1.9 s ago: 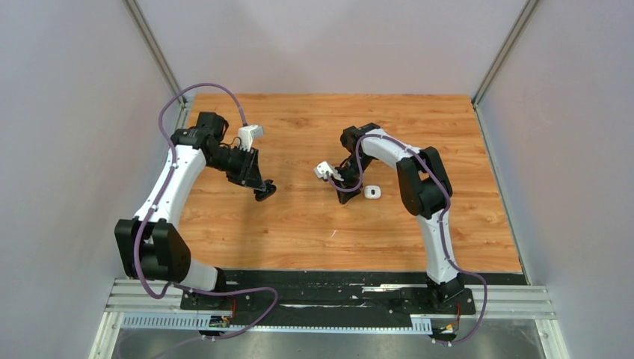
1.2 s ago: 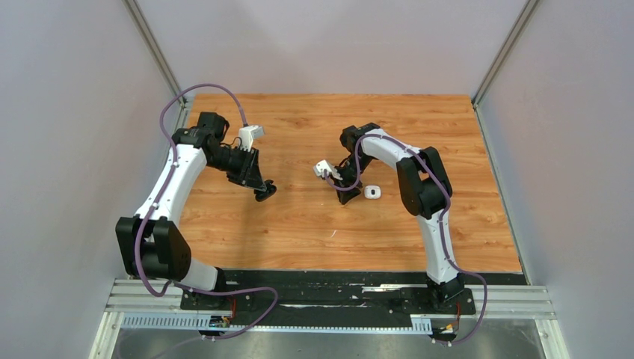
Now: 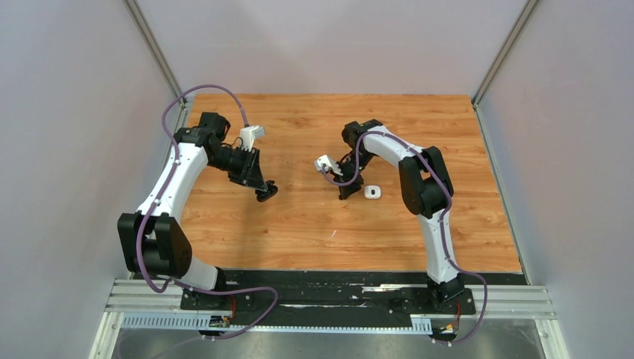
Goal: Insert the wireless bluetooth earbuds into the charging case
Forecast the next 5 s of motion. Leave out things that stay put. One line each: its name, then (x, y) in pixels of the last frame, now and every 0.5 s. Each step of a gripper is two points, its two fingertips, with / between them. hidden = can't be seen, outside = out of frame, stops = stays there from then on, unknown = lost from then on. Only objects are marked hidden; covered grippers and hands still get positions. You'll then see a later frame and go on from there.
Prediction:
black charging case: (267, 192) (267, 192) (267, 192) (267, 192) (267, 192) (267, 192) (273, 192) (278, 190) (284, 186) stops
black earbud: (343, 197) (343, 196) (343, 196) hidden hidden (343, 197) (330, 177) (322, 166) hidden hidden hidden
robot's left gripper: (264, 188)/(267, 188) (264, 188)/(267, 188) (264, 188)/(267, 188) (264, 188)/(267, 188) (264, 187)/(267, 188) (264, 187)/(267, 188) (266, 187)/(269, 187) (281, 184)/(283, 184) (285, 179)/(287, 180) stops
robot's right gripper: (345, 198)/(343, 194) (343, 194)/(341, 190) (342, 196)/(340, 191) (343, 201)/(342, 197) (344, 201)/(342, 196) (345, 198)/(344, 195) (337, 189)/(337, 188) (307, 167)/(306, 165) (299, 175)/(298, 174) (295, 180)/(294, 179) (294, 181)/(294, 180)

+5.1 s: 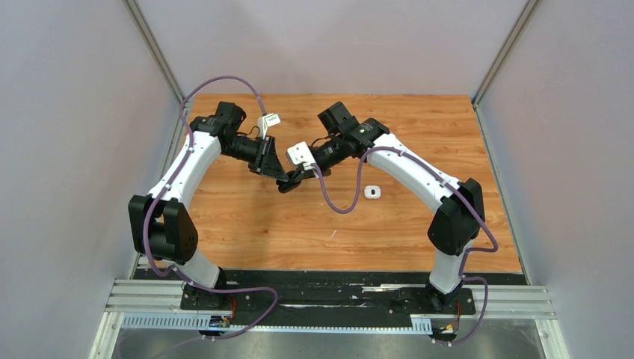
black charging case: (288, 183) (288, 183) (288, 183) (289, 183) (292, 176) (295, 166) (295, 163) stops
robot's left gripper: (287, 178)/(288, 179) (287, 178)/(288, 179) (287, 179)/(288, 179) (287, 178)/(288, 179) (290, 171)/(291, 172) (296, 160)/(297, 161) (297, 157)/(299, 161) (291, 153)/(297, 162) (292, 157)/(295, 163) (289, 149)/(294, 155) (293, 153)/(296, 160)
robot's right gripper: (294, 181)/(293, 180) (296, 180)/(296, 179) (296, 182)/(294, 178) (297, 179)/(294, 171) (313, 176)/(312, 162) (303, 173)/(302, 165) (302, 168)/(302, 165) stops

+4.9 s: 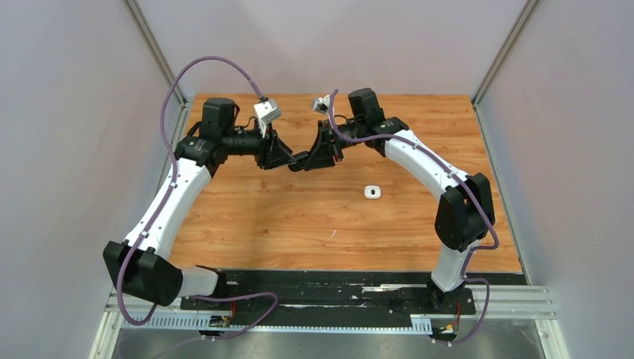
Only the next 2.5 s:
black charging case: (298, 162) (298, 161) (296, 162) (295, 163) (312, 178) (331, 194)
robot's left gripper: (293, 153)/(297, 160) (292, 153)/(295, 159) (294, 154)/(299, 166) (298, 159)/(303, 174) (281, 145)/(291, 166) (264, 164)/(283, 172)
robot's right gripper: (304, 168)/(304, 164) (304, 167)/(304, 164) (303, 169)/(303, 165) (303, 168)/(303, 164) (313, 170)/(313, 168) (334, 197)/(337, 197)

